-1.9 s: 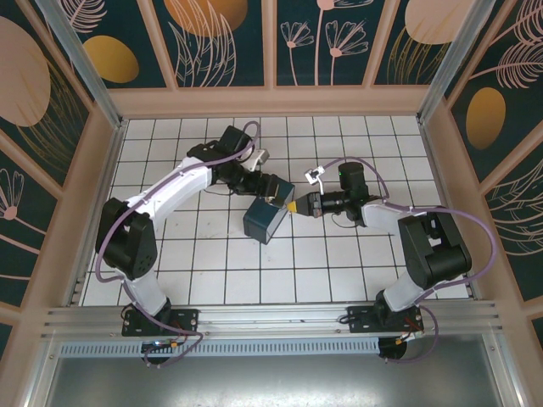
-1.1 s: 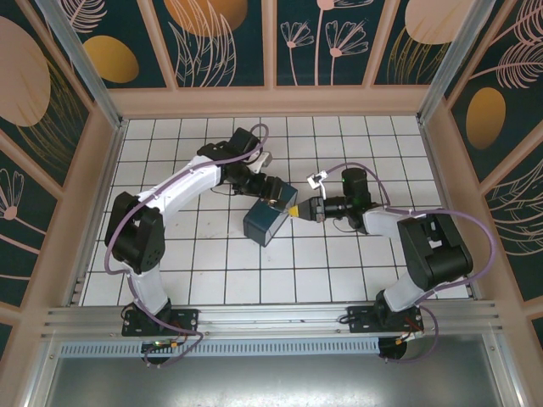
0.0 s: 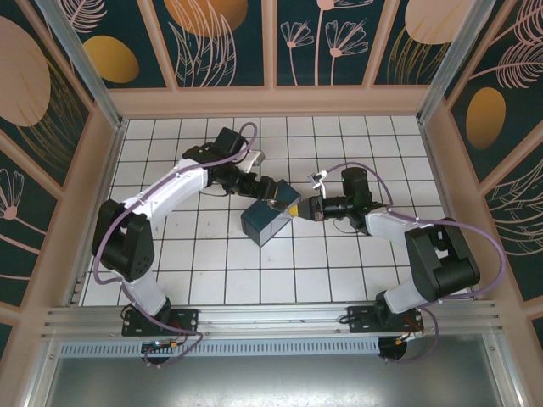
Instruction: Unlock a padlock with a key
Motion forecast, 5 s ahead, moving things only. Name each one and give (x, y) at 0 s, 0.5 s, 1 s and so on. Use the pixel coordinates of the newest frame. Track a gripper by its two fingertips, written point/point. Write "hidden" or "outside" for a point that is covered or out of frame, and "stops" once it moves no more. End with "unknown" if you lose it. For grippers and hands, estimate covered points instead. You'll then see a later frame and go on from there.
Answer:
small silver key: (288, 214) (288, 213) (292, 216) (288, 209) (293, 209) (294, 205) (293, 203) (293, 204) (291, 204) (287, 205) (287, 206)
robot's left gripper: (252, 189)/(274, 192) (260, 195)/(283, 202) (264, 199)/(283, 204) (256, 196)/(274, 198) (261, 197)/(276, 198) (257, 192)/(272, 192) (253, 187)/(271, 187) stops
robot's right gripper: (291, 210)/(291, 210) (289, 211)/(289, 211) (295, 214)/(295, 214) (290, 206)/(290, 206) (296, 207)/(296, 207) (298, 201)/(298, 201) (299, 199)/(299, 199) (298, 204)/(298, 204) (295, 201)/(295, 201) (292, 200)/(292, 200) (290, 202)/(290, 202)

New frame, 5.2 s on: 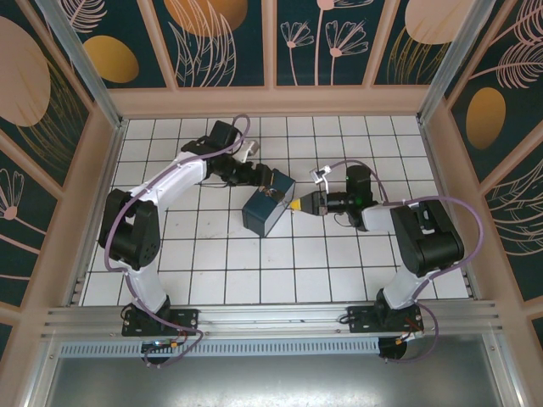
dark teal lock box: (269, 203) (269, 203) (269, 203) (269, 203) (269, 203) (267, 203) (266, 202) (265, 202) (262, 206) (258, 212) (258, 213)
small silver key: (288, 206) (288, 205) (288, 205) (287, 206) (286, 206) (285, 206) (284, 205) (282, 202) (280, 205) (277, 211) (276, 213)
robot's left gripper: (252, 180)/(271, 179) (255, 182)/(276, 185) (255, 185)/(276, 188) (255, 186)/(276, 190) (256, 188)/(276, 191) (258, 190)/(277, 193) (258, 190)/(276, 193) (256, 189)/(275, 192) (257, 189)/(275, 192) (256, 191)/(275, 192) (240, 185)/(263, 185)
robot's right gripper: (292, 204)/(292, 204) (291, 200)/(291, 200) (291, 201)/(291, 201) (289, 202)/(289, 202) (289, 202)/(289, 202) (287, 201)/(287, 201) (286, 200)/(286, 200) (284, 198)/(284, 198) (283, 195)/(283, 195) (278, 209)/(278, 209) (282, 209)/(282, 209)

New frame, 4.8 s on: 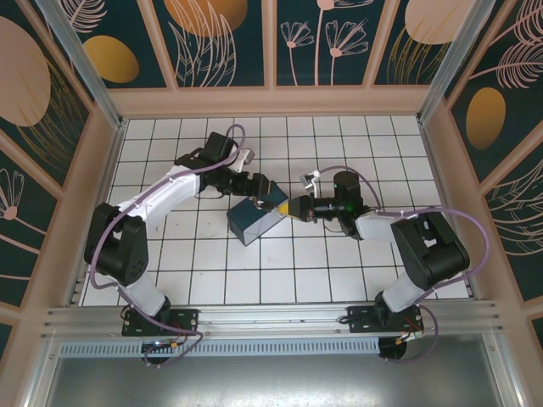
small silver key: (277, 212) (276, 214) (273, 217) (274, 219) (276, 218) (274, 216) (271, 216) stops
robot's left gripper: (247, 187)/(268, 187) (232, 192)/(256, 192) (234, 198)/(256, 198) (237, 200)/(259, 199) (238, 197)/(261, 198) (239, 201)/(260, 203) (239, 200)/(259, 202) (240, 200)/(259, 202) (236, 199)/(259, 201) (237, 199)/(260, 200) (235, 191)/(260, 193)
robot's right gripper: (280, 209)/(280, 209) (277, 211)/(277, 211) (279, 212)/(279, 212) (272, 219)/(272, 219) (280, 214)/(280, 214) (278, 212)/(278, 212) (276, 212)/(276, 212) (275, 215)/(275, 215) (271, 219)/(271, 219) (272, 219)/(272, 219) (275, 217)/(275, 217)

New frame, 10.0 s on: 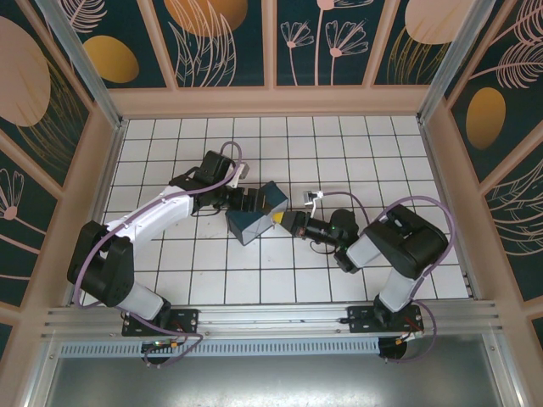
robot's left gripper: (240, 198)/(262, 200) (241, 199)/(262, 201) (239, 201)/(259, 201) (238, 201)/(258, 201) (239, 202)/(259, 201) (239, 202)/(259, 201) (239, 202)/(258, 201) (239, 200)/(259, 200) (240, 194)/(261, 193) (241, 178)/(262, 176) (232, 179)/(254, 175)
robot's right gripper: (275, 215)/(275, 215) (269, 214)/(269, 214) (270, 217)/(272, 220) (281, 216)/(283, 217) (274, 212)/(276, 214) (272, 215)/(273, 216) (271, 215)/(271, 215) (266, 212)/(268, 213) (283, 215)/(288, 214) (274, 214)/(281, 206) (267, 215)/(275, 205)

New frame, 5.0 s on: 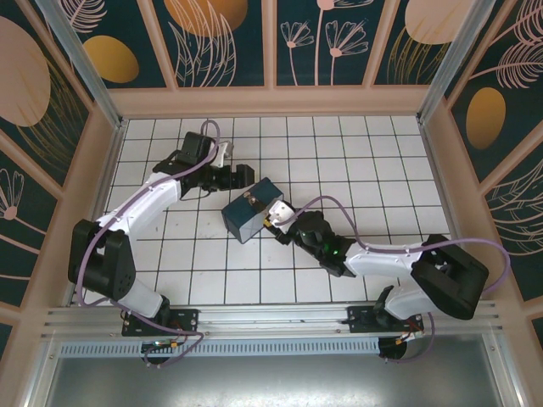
dark teal lock box: (253, 210) (252, 210) (252, 210) (252, 210) (252, 210) (251, 209) (251, 208) (250, 207) (249, 205) (245, 200) (243, 202)
small silver key: (266, 220) (264, 220) (264, 220) (264, 220) (264, 220) (263, 220) (261, 217) (259, 215) (259, 212) stops
robot's left gripper: (232, 180)/(254, 176) (232, 184)/(253, 179) (232, 184)/(253, 179) (232, 185)/(253, 181) (230, 191)/(252, 187) (230, 194)/(251, 190) (230, 201)/(250, 197) (230, 200)/(250, 197) (229, 198)/(251, 195) (232, 182)/(252, 177) (230, 190)/(251, 186)
robot's right gripper: (267, 215)/(275, 205) (263, 218)/(270, 209) (265, 215)/(270, 208) (266, 215)/(269, 211) (266, 214)/(270, 210) (267, 212)/(267, 211) (263, 213)/(267, 209) (264, 211)/(265, 210) (261, 210)/(262, 210) (262, 208)/(262, 208) (259, 210)/(267, 205)

